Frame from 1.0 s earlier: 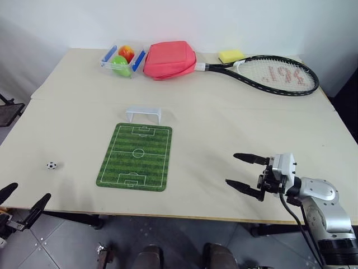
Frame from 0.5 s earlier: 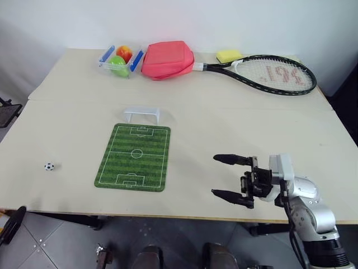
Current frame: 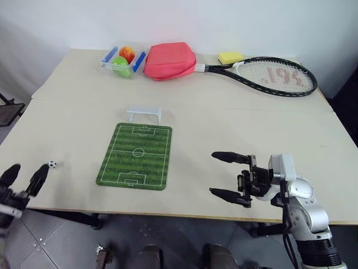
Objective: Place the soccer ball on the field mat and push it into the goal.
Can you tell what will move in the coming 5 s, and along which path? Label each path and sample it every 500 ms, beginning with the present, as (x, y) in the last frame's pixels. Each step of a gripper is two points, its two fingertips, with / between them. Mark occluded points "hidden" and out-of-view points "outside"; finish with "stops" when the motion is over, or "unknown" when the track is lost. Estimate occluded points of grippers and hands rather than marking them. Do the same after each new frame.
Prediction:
small soccer ball: (52, 164) (46, 168) (49, 165) (114, 167) (133, 177) (131, 175) (132, 176) (132, 178) (133, 179) (135, 153) (138, 124)
left gripper: (19, 165)/(47, 165) (39, 166)/(58, 165) (49, 162)/(58, 164) (116, 163)/(119, 171) (134, 172)/(135, 182) (134, 169)/(135, 187) (132, 174)/(133, 190) (130, 187)/(131, 197) (134, 192)/(135, 196) (141, 163)/(142, 167) (138, 142)/(140, 146)
right gripper: (211, 155)/(209, 189) (212, 153)/(207, 185) (213, 152)/(206, 184) (232, 175)/(230, 207) (235, 181)/(233, 214) (228, 174)/(224, 206) (224, 170)/(220, 202) (223, 171)/(221, 205) (223, 174)/(222, 209) (225, 161)/(216, 189) (225, 151)/(211, 174)

